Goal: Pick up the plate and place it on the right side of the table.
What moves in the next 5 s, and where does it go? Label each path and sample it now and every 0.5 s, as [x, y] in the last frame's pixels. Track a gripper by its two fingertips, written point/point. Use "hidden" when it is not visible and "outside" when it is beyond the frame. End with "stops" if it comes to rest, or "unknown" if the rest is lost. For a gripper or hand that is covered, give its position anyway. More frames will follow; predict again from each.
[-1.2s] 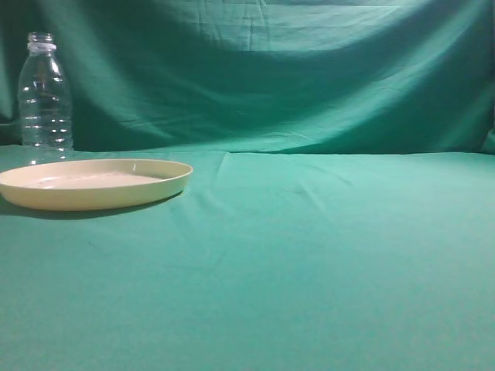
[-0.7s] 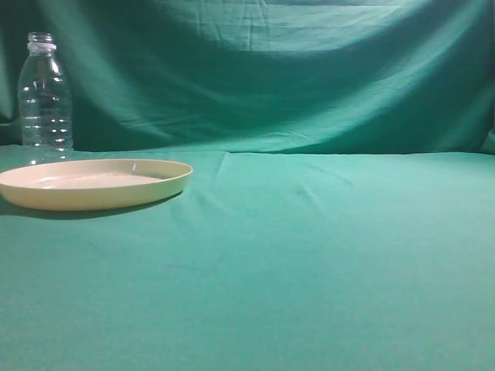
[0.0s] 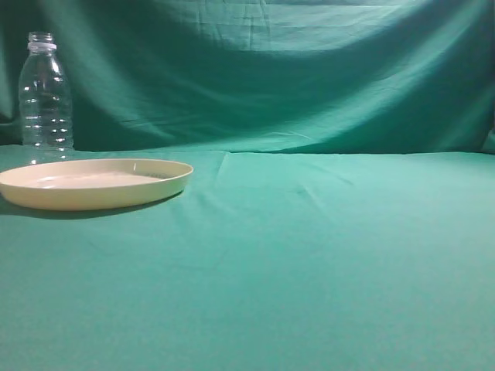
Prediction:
cream round plate: [94, 184] [94, 184] [94, 184] [94, 184] [94, 184] [95, 184] [117, 180] [239, 162] [373, 178] [449, 189] [451, 191]
black robot gripper: outside outside outside [307, 19]/[316, 21] [188, 124]/[213, 124] [166, 178]/[206, 173] [200, 167]/[212, 161] [278, 131]/[285, 126] outside outside outside

